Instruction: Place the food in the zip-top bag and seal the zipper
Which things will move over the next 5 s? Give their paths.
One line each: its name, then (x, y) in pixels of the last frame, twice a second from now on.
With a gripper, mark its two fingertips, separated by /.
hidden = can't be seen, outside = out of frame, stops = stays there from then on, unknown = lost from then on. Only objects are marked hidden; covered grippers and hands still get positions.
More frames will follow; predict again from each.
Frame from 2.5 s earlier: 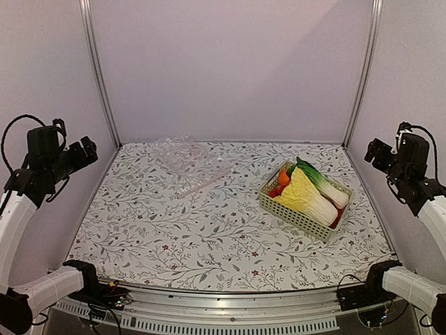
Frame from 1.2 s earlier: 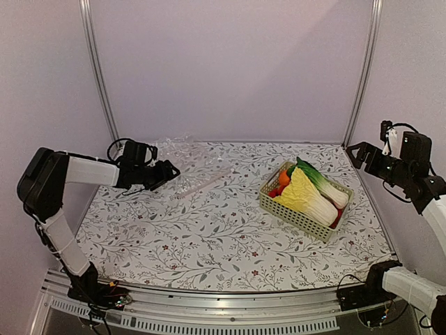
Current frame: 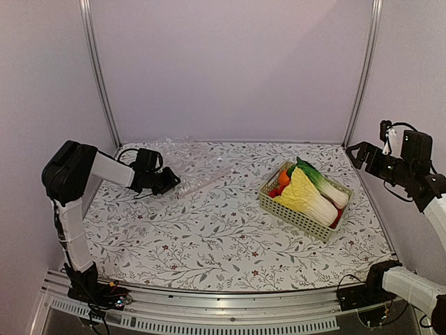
clear zip-top bag with pink zipper: (192, 165) (184, 173) (185, 175) (196, 163) (199, 164) (200, 171) (211, 181) (240, 204) (265, 225) (263, 231) (265, 230)
robot's left gripper: (174, 184)/(180, 181) (176, 167)/(176, 167) (183, 151)/(183, 151) (194, 135)/(194, 135) (203, 136)/(203, 136) (204, 147)/(204, 147) (173, 162)/(190, 160) (186, 148)/(205, 154) (220, 153)/(232, 161) (236, 159)/(238, 165) (241, 164)/(242, 167)
robot's right gripper: (348, 150)/(367, 159) (338, 144)/(354, 155) (274, 137)/(287, 153) (232, 141)/(241, 164) (226, 142)/(231, 165) (233, 145)/(234, 150) (238, 148)/(238, 148) (249, 159)/(249, 159) (257, 194)/(257, 194) (259, 194)/(259, 194) (260, 195)/(260, 195)

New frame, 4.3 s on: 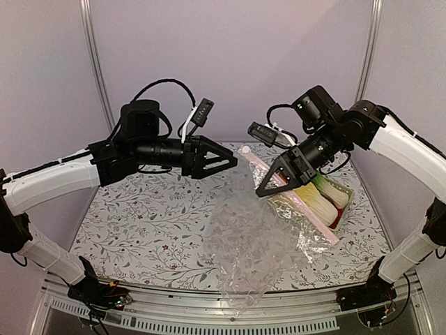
clear zip-top bag with pink zipper: (261, 231) (265, 231) (265, 228) (255, 220) (248, 217) (246, 220) (247, 221) (247, 225) (242, 227) (242, 227) (239, 225)
robot's left gripper: (232, 155)/(237, 163) (240, 164)/(241, 169) (242, 164)/(242, 166) (242, 166)/(242, 166) (243, 176)/(243, 176) (244, 176)/(244, 176) (244, 176)/(244, 176) (244, 176)/(244, 176) (243, 177)/(243, 177) (243, 176)/(243, 176) (240, 173)/(240, 173)
robot's right gripper: (259, 193)/(259, 193) (260, 195)/(260, 195) (260, 196)/(260, 196) (257, 193)/(259, 189) (253, 164)/(258, 160) (247, 164)/(248, 163) (248, 166)/(248, 166) (248, 167)/(248, 166) (250, 169)/(250, 168) stops

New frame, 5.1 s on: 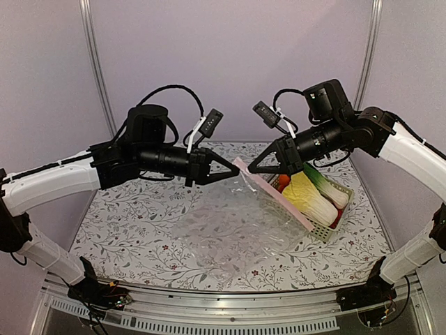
clear zip-top bag with pink zipper: (238, 224) (238, 217) (236, 213) (229, 211) (217, 207) (206, 204) (198, 204) (189, 203) (181, 202) (183, 198) (202, 210)
robot's left gripper: (238, 171)/(238, 171) (232, 165)/(232, 165) (221, 159)/(221, 159) (208, 154)/(208, 154) (192, 149)/(192, 149) (177, 147)/(177, 147) (169, 148)/(169, 148) (165, 148)/(165, 148) (164, 149)/(164, 149) (183, 162)/(183, 162) (206, 168)/(206, 168)
robot's right gripper: (251, 170)/(251, 169) (251, 170)/(251, 170) (252, 172)/(252, 171) (252, 174)/(252, 173) (253, 174)/(253, 174) (253, 174)/(253, 174) (253, 175)/(254, 174) (253, 175)/(254, 175) (253, 177)/(255, 175) (248, 184)/(260, 177) (253, 174)/(266, 165)

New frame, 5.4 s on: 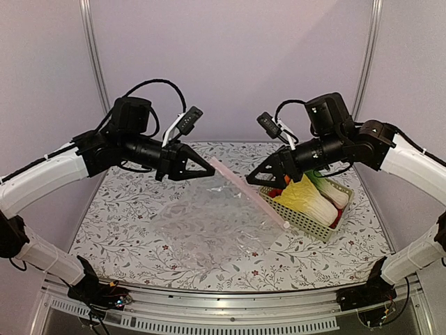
clear zip-top bag with pink zipper: (215, 220) (216, 220) (217, 220) (215, 220) (213, 219) (218, 222) (221, 224) (224, 225) (223, 226) (218, 226) (215, 225)
robot's right gripper: (248, 180)/(260, 170) (245, 182)/(257, 172) (246, 178)/(259, 169) (246, 182)/(257, 173) (248, 182)/(260, 173) (247, 182)/(259, 175) (247, 186)/(256, 179) (247, 188)/(255, 180) (246, 191)/(253, 183) (244, 193)/(250, 185) (239, 197)/(245, 191)

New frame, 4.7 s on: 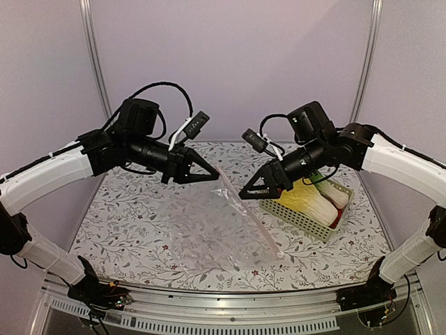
robot's left gripper: (218, 177)/(218, 177) (219, 178)/(219, 178) (219, 179)/(219, 179) (219, 179)/(219, 179) (219, 179)/(219, 179) (219, 179)/(219, 179) (219, 179)/(219, 179) (219, 179)/(219, 179) (219, 179)/(219, 179) (219, 179)/(219, 179) (212, 162)/(222, 173)
robot's right gripper: (241, 196)/(248, 189) (238, 197)/(243, 193) (241, 185)/(249, 180) (240, 179)/(249, 173) (234, 188)/(242, 182) (233, 186)/(241, 180) (231, 183)/(240, 176) (232, 182)/(239, 176) (234, 189)/(241, 182) (236, 193)/(239, 190) (239, 183)/(239, 183)

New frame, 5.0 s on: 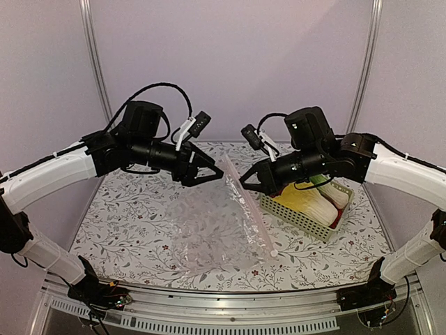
clear zip-top bag with pink zipper: (218, 222) (227, 201) (228, 195) (227, 195) (223, 192) (226, 192) (226, 192) (226, 192) (228, 191) (223, 187) (207, 179)
robot's left gripper: (214, 164)/(222, 175) (205, 149)/(224, 151) (237, 172)/(251, 169) (241, 173)/(255, 171) (237, 179)/(245, 179) (227, 173)/(236, 174) (242, 173)/(255, 174) (248, 178)/(252, 179) (252, 181)/(253, 181) (235, 176)/(235, 176) (211, 152)/(211, 152)
robot's right gripper: (238, 185)/(238, 185) (253, 168)/(253, 168) (251, 165)/(251, 165) (252, 164)/(252, 164) (251, 164)/(251, 164) (257, 165)/(257, 165) (254, 162)/(254, 162) (254, 162)/(254, 162) (254, 162)/(254, 162) (257, 165)/(257, 165) (251, 169)/(252, 169)

